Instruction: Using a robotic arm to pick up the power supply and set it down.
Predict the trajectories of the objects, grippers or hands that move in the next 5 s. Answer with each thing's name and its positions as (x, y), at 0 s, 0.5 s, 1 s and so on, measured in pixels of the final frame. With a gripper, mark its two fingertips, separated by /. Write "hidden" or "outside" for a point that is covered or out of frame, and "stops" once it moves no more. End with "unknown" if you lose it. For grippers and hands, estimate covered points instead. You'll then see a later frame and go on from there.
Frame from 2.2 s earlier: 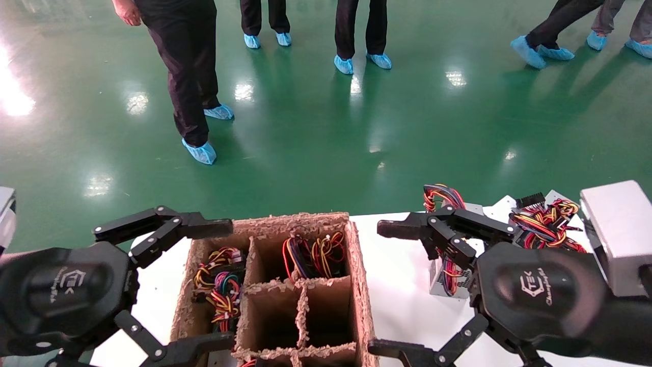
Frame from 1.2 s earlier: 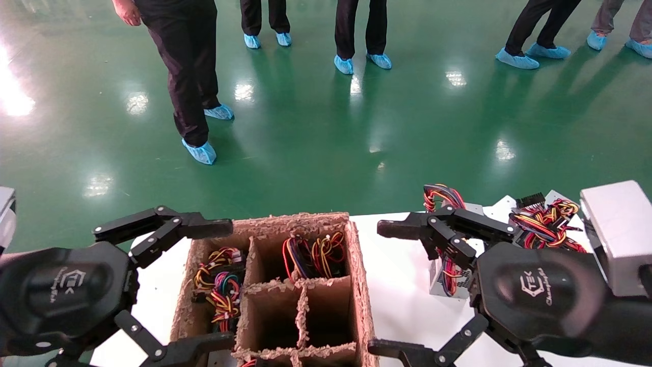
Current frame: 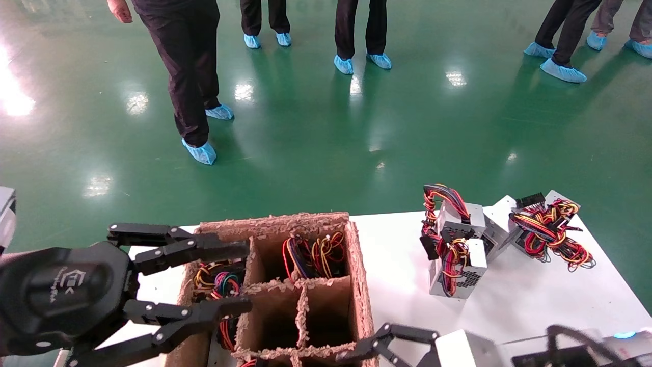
grey power supply with coloured cables: hidden hidden hidden hidden hidden (320, 361) (323, 349) (349, 279) (451, 159) (517, 135) (542, 184)
robot's left gripper: (246, 313)/(245, 250) (252, 289)/(251, 268) (252, 281)/(252, 276) stops
robot's right gripper: outside outside outside outside outside outside (339, 349)/(340, 336) (381, 216)/(382, 205) (505, 29)/(507, 26) (584, 44)/(587, 41) (614, 113)/(619, 112)

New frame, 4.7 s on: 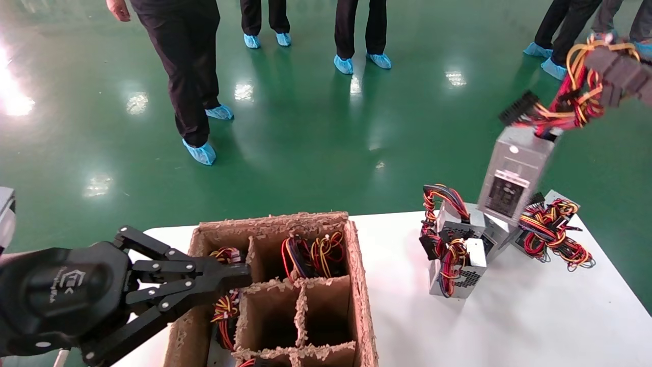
grey power supply with coloured cables: (529, 153) (551, 205) (550, 242) (544, 261) (533, 266) (517, 265) (510, 266) (508, 270) (507, 273) stops
robot's right gripper: (600, 72)/(604, 70) (619, 138)/(623, 137) (613, 184)/(617, 183) (603, 213)/(608, 212) (578, 224)/(583, 224) (555, 219)/(559, 219) (540, 215)/(544, 214) (529, 228)/(533, 227) (533, 238)/(537, 237) (529, 233)/(537, 231) (524, 230)/(541, 226)

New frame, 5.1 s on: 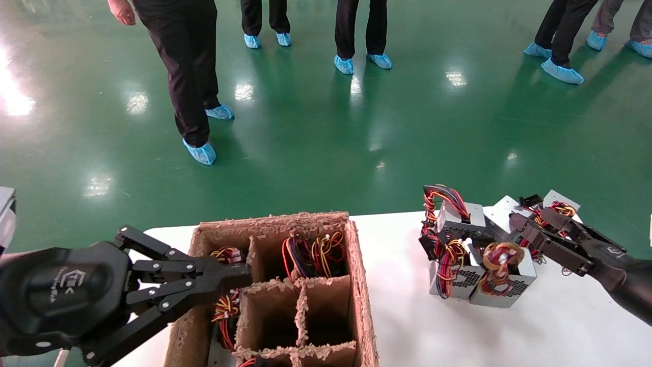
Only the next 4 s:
robot's left gripper: (252, 281)/(252, 276) (252, 281)/(252, 276) (252, 281)/(252, 276) (252, 281)/(252, 276) (252, 291)/(251, 267) (246, 315)/(244, 248) (235, 336)/(234, 235) (232, 341)/(231, 232) (232, 341)/(231, 232)
robot's right gripper: (523, 229)/(542, 224) (533, 202)/(558, 193) (520, 180)/(545, 163) (479, 191)/(500, 161) (440, 229)/(455, 179) (407, 302)/(413, 225) (393, 366)/(392, 267) (394, 357)/(395, 261) (395, 353)/(396, 258)

